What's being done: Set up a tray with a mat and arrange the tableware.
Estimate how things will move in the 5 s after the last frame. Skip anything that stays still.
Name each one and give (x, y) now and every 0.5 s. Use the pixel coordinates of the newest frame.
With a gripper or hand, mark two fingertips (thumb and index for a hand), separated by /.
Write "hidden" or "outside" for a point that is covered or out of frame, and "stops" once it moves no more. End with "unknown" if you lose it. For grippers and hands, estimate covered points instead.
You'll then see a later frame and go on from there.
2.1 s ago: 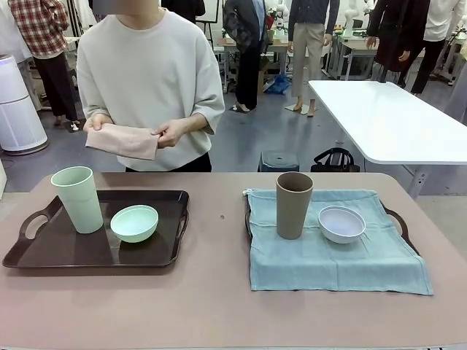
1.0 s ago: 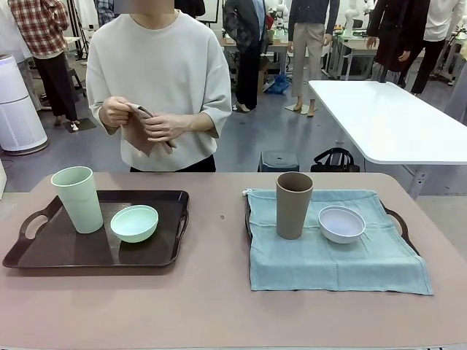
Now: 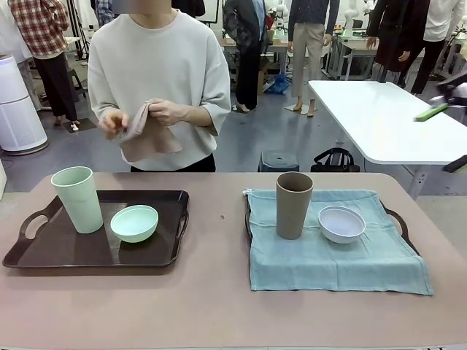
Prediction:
pale pink cloth mat: (149, 134) (148, 144) (153, 149) (153, 148) (154, 147) (154, 148) (149, 146) (140, 141) (143, 135) (146, 131) (148, 128)
hand on the left: (125, 124)/(115, 131) (147, 108)/(145, 111) (139, 117)/(142, 111) (139, 118)/(140, 111) (139, 120)/(139, 112) (138, 119)/(139, 114) (128, 115)/(128, 115) (112, 110)/(110, 114) (125, 97)/(124, 102) (132, 97)/(130, 102) (128, 106)/(126, 112)
hand on the right: (150, 101)/(148, 107) (147, 108)/(152, 115) (142, 110)/(149, 120) (144, 112)/(149, 120) (144, 114)/(149, 121) (142, 117)/(145, 123) (150, 119)/(152, 124) (165, 119)/(165, 126) (170, 105)/(169, 113) (167, 101)/(165, 108) (161, 106)/(158, 113)
robot's left gripper: outside outside outside outside outside outside outside/(8, 132) outside/(10, 135) outside/(20, 137) (16, 170)/(35, 148) (20, 174)/(39, 153)
robot's right gripper: (447, 170)/(418, 123) (356, 204)/(315, 171) (331, 216)/(289, 186) (330, 202)/(289, 175) (262, 195)/(218, 186) (225, 193)/(183, 191) (202, 202)/(160, 200) (200, 201)/(159, 199) (209, 195)/(170, 197) (185, 203)/(148, 207) (179, 197)/(142, 198)

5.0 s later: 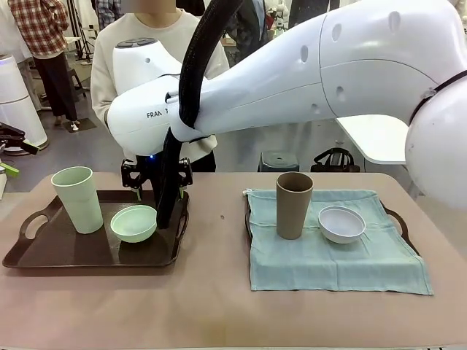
pale pink cloth mat: (148, 128) (148, 130) (146, 131) (147, 133) (150, 134) (151, 136) (152, 136) (151, 137) (151, 137) (150, 139) (148, 143)
hand on the left: (128, 106)/(126, 112) (125, 106)/(123, 112) (122, 105)/(121, 111) (123, 106)/(121, 112) (129, 108)/(127, 114) (133, 111)/(132, 117) (135, 112)/(134, 118) (134, 113)/(133, 118) (133, 113)/(132, 119) (126, 113)/(124, 119) (115, 114)/(112, 118)
hand on the right: (161, 106)/(158, 113) (158, 107)/(156, 114) (156, 108)/(154, 115) (154, 109)/(153, 116) (154, 111)/(153, 117) (154, 112)/(153, 119) (155, 113)/(153, 120) (156, 113)/(154, 120) (157, 114)/(156, 120) (161, 115)/(160, 121) (168, 116)/(166, 122)
robot's left gripper: (20, 174)/(39, 153) (21, 177)/(41, 155) (20, 189)/(42, 169) (30, 195)/(49, 175) (39, 202)/(56, 183) (48, 214)/(67, 195) (51, 217)/(70, 197) (62, 219)/(80, 197) (67, 218)/(84, 197) (76, 219)/(93, 197) (80, 225)/(98, 202)
robot's right gripper: (179, 197)/(142, 198) (179, 199)/(142, 200) (180, 200)/(145, 200) (173, 211)/(138, 211) (171, 215)/(135, 215) (171, 215)/(136, 215) (171, 216)/(136, 215) (171, 216)/(136, 216) stops

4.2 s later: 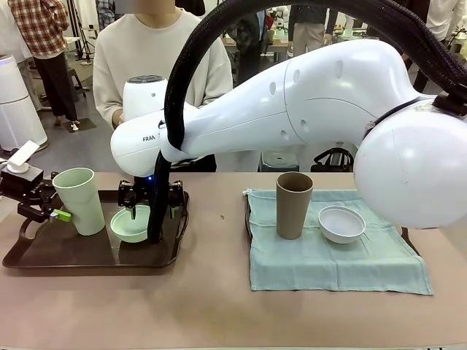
light green cup: (80, 202) (81, 203) (81, 204) (82, 205) (82, 204) (82, 203) (62, 163) (38, 123) (34, 117) stops
light green bowl: (134, 223) (134, 223) (134, 223) (134, 223) (134, 221) (133, 219) (123, 180) (113, 150) (111, 145) stops
pale pink cloth mat: (151, 137) (149, 140) (147, 144) (144, 147) (139, 145) (134, 135) (138, 128) (136, 124) (122, 150) (101, 182) (92, 214)
hand on the left: (133, 113)/(131, 119) (122, 114)/(119, 119) (111, 114)/(107, 118) (100, 114)/(95, 118) (82, 105)/(81, 110) (69, 87)/(73, 94) (70, 81)/(75, 88) (63, 70)/(68, 78) (45, 113)/(46, 120) (20, 171)/(22, 180) (2, 228)/(4, 237)
hand on the right: (158, 114)/(156, 120) (164, 115)/(162, 122) (170, 117)/(169, 123) (177, 118)/(175, 124) (183, 110)/(185, 116) (190, 92)/(192, 97) (200, 86)/(200, 93) (196, 77)/(194, 85) (185, 119)/(187, 127) (176, 175)/(175, 183) (167, 222)/(166, 231)
robot's left gripper: (71, 218)/(88, 196) (78, 222)/(96, 200) (80, 225)/(99, 202) (93, 218)/(99, 209) (97, 215)/(99, 212) (93, 218)/(101, 206) (72, 188)/(86, 167) (47, 144)/(62, 120) (43, 142)/(58, 118) stops
robot's right gripper: (170, 217)/(135, 217) (170, 219)/(136, 218) (172, 220)/(138, 219) (164, 222)/(147, 222) (162, 223)/(149, 223) (155, 220)/(153, 220) (149, 187)/(147, 187) (143, 151)/(141, 151) stops

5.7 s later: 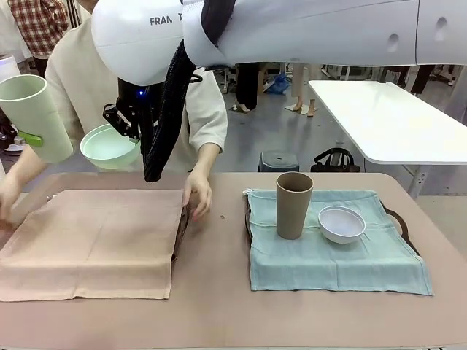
light green cup: (34, 119) (34, 119) (34, 119) (34, 119) (42, 135) (56, 167) (61, 182) (64, 191) (70, 196) (75, 200) (78, 203)
light green bowl: (111, 147) (111, 147) (111, 147) (111, 147) (121, 162) (135, 192) (134, 204) (134, 209) (135, 214) (136, 218) (136, 219)
hand on the left: (6, 221)/(7, 232) (53, 192)/(48, 197) (67, 172)/(60, 175) (122, 173)/(117, 179) (126, 177)/(121, 184) (128, 181)/(124, 188) (137, 180)/(134, 188) (145, 180)/(142, 187) (149, 179)/(145, 187) stops
hand on the right: (185, 203)/(194, 216) (185, 188)/(194, 192) (193, 174)/(195, 180) (219, 175)/(225, 183) (219, 174)/(225, 182) (223, 174)/(229, 182) (227, 176)/(232, 184) (232, 177)/(236, 185) stops
robot's left gripper: (44, 142)/(59, 118) (44, 142)/(59, 118) (44, 142)/(59, 118) (44, 142)/(59, 118) (50, 154)/(65, 131) (64, 190)/(79, 171) (66, 196)/(80, 177) (69, 208)/(83, 189) (76, 213)/(90, 194) (80, 218)/(95, 198) (80, 220)/(96, 198)
robot's right gripper: (142, 151)/(139, 151) (142, 151)/(139, 151) (142, 151)/(139, 151) (142, 151)/(139, 151) (150, 161)/(148, 161) (161, 202)/(159, 201) (159, 207)/(157, 207) (157, 212)/(155, 212) (157, 220)/(155, 220) (158, 221)/(157, 221) (169, 223)/(147, 221)

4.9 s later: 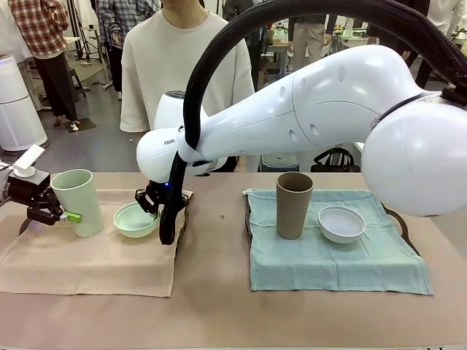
hand on the left: (150, 179)/(147, 187) (150, 179)/(147, 187) (151, 179)/(147, 187) (151, 179)/(147, 187) (151, 179)/(147, 187) (151, 179)/(147, 187) (151, 179)/(147, 187) (152, 179)/(148, 187) (153, 179)/(150, 187) (162, 178)/(159, 186) (171, 176)/(167, 184)
hand on the right: (234, 177)/(238, 185) (234, 177)/(238, 185) (234, 177)/(238, 185) (235, 178)/(238, 186) (235, 178)/(239, 186) (235, 178)/(239, 186) (235, 178)/(239, 186) (235, 178)/(239, 186) (237, 178)/(241, 186) (244, 177)/(248, 185) (252, 175)/(256, 183)
robot's left gripper: (80, 220)/(96, 198) (78, 218)/(94, 196) (60, 223)/(79, 204) (13, 211)/(36, 193) (9, 191)/(19, 168) (1, 178)/(8, 167) (20, 159)/(13, 150) (16, 164)/(12, 156) (15, 163)/(11, 156) (17, 152)/(2, 144) (8, 158)/outside
robot's right gripper: (166, 223)/(149, 221) (176, 219)/(146, 217) (183, 196)/(147, 197) (194, 189)/(154, 191) (203, 188)/(160, 189) (210, 180)/(165, 179) (214, 180)/(169, 179) (211, 179)/(165, 177) (211, 178)/(166, 177) (222, 173)/(178, 169) (276, 163)/(233, 154)

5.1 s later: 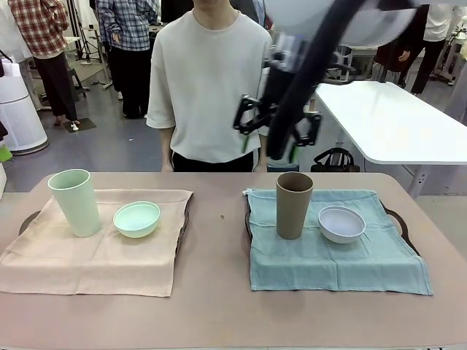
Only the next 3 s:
hand on the left: (173, 175)/(169, 184) (165, 176)/(161, 184) (161, 178)/(156, 186) stops
hand on the right: (254, 175)/(258, 183) (245, 176)/(249, 184) (242, 176)/(246, 184) stops
robot's left gripper: (5, 160)/outside (5, 162)/outside (2, 159)/outside outside outside outside outside
robot's right gripper: (290, 161)/(247, 151) (303, 161)/(259, 152) (327, 160)/(286, 144) (400, 156)/(375, 120) (437, 148)/(432, 98) outside outside

